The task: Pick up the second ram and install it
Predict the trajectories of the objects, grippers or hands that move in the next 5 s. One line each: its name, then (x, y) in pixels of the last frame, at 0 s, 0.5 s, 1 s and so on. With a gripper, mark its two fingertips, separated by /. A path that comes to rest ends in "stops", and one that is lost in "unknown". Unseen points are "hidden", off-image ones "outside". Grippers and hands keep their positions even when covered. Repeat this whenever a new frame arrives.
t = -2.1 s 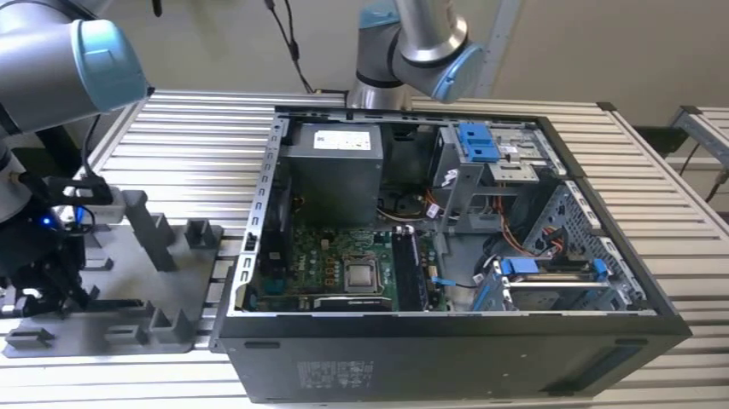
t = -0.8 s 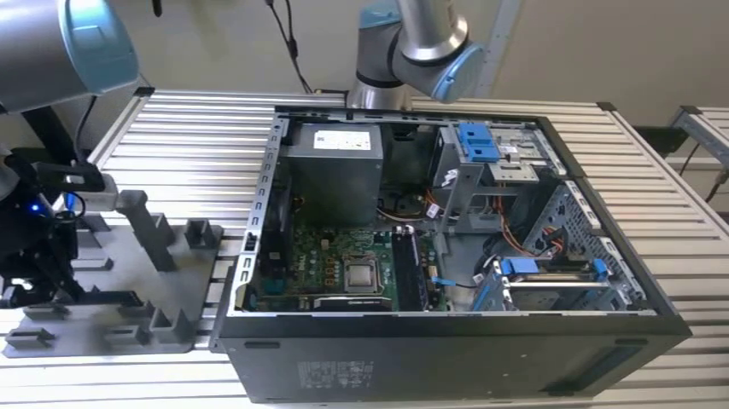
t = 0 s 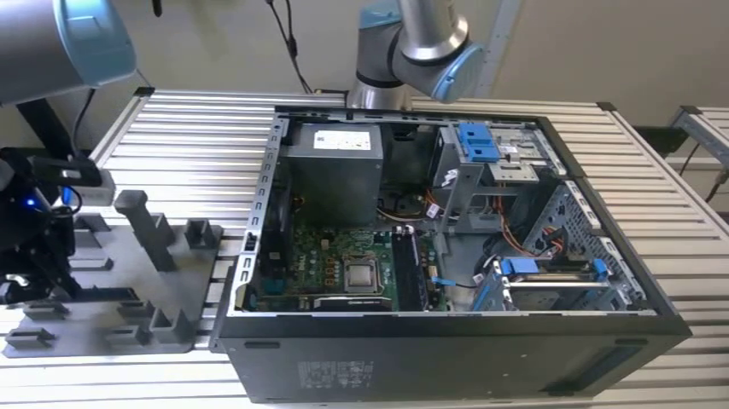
RAM stick: (80, 295) (78, 294) (77, 293) (75, 292) (73, 290) (69, 286) (65, 282) (61, 278) (56, 273) (52, 269) (48, 265)
gripper: (67, 298)/(65, 301) (66, 297)/(64, 300) (65, 296)/(63, 299) (64, 295)/(62, 298) (62, 293)/(60, 296) (58, 290)/(57, 293) (54, 285)/(52, 288) (49, 281)/(48, 284) (45, 276)/(43, 279) (41, 272)/(39, 275) (36, 268)/(34, 271)

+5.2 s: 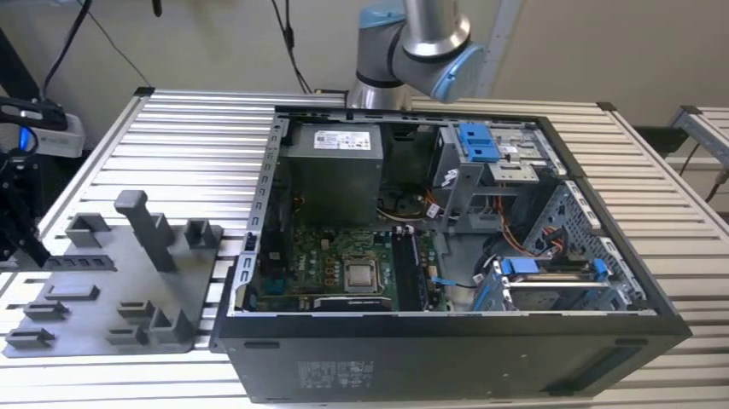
RAM stick: (47, 264) (42, 259) (36, 253) (30, 246) (24, 240) (17, 232) (10, 224) (4, 216) (1, 209) (0, 204) (0, 199)
gripper: (34, 266)/(32, 269) (29, 261)/(27, 264) (23, 255)/(21, 258) (16, 248)/(14, 251) (10, 242)/(7, 245) (1, 234)/outside outside outside outside outside outside

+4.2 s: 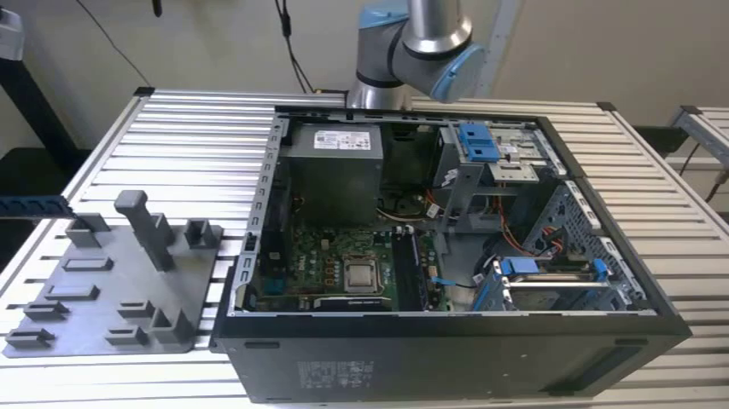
RAM stick: (0, 207) (0, 202) (0, 197) (0, 194) (0, 192) (0, 192) (5, 192) (13, 192) (21, 192) (29, 192) (41, 192)
gripper: outside outside outside outside outside outside outside outside outside (9, 193)/(7, 196) (25, 193)/(22, 196)

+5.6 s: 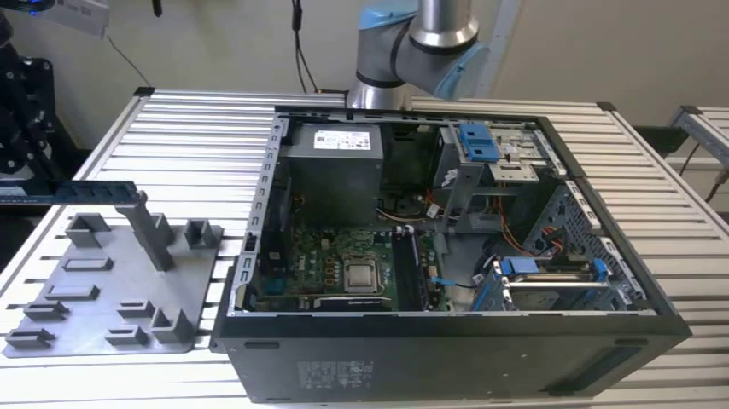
RAM stick: (59, 192) (75, 192) (92, 192) (106, 192) (123, 192) (141, 192) (159, 192) (175, 192) (188, 192) (199, 192) (210, 192)
gripper: (44, 193)/(42, 196) (60, 193)/(58, 196) (78, 192)/(76, 195) (95, 192)/(93, 195) (114, 192)/(112, 195) (132, 192)/(131, 195) (150, 192)/(148, 195) (166, 191)/(165, 194) (180, 191)/(179, 194) (192, 191)/(191, 194) (204, 191)/(203, 194)

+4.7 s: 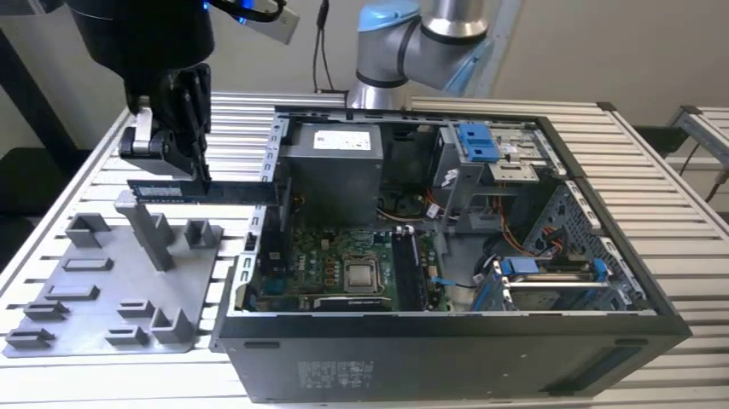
RAM stick: (204, 192) (215, 192) (227, 192) (241, 192) (256, 192) (272, 192) (288, 192) (304, 192) (323, 192) (344, 192) (365, 192)
gripper: (197, 191)/(196, 194) (208, 191)/(207, 194) (220, 191)/(219, 194) (234, 191)/(233, 194) (249, 190)/(248, 193) (264, 190)/(264, 193) (281, 190)/(281, 193) (298, 190)/(298, 193) (317, 190)/(317, 192) (338, 189)/(338, 192) (359, 189)/(359, 192)

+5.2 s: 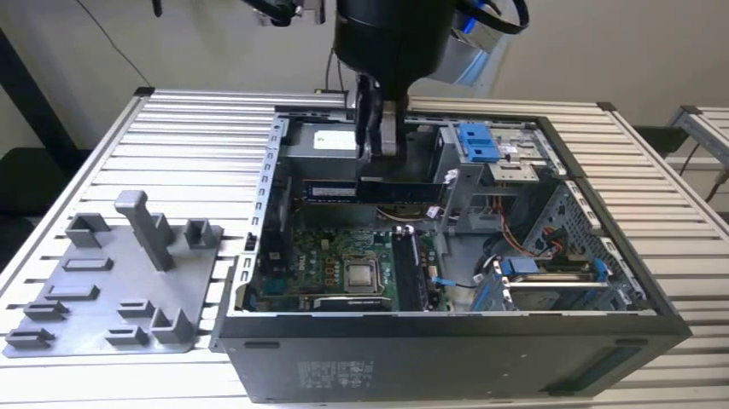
RAM stick: (374, 192) (395, 193) (415, 193) (432, 193) (447, 193) (453, 194) (453, 194) (453, 194) (453, 191) (452, 186) (451, 182)
gripper: (368, 189)/(368, 192) (389, 189)/(389, 192) (409, 189)/(410, 192) (427, 189)/(428, 192) (442, 190)/(443, 193) (447, 190)/(448, 193) (447, 190)/(448, 193) (447, 190)/(448, 192) (446, 186)/(447, 189) (444, 182)/(445, 184) (443, 177)/(444, 179)

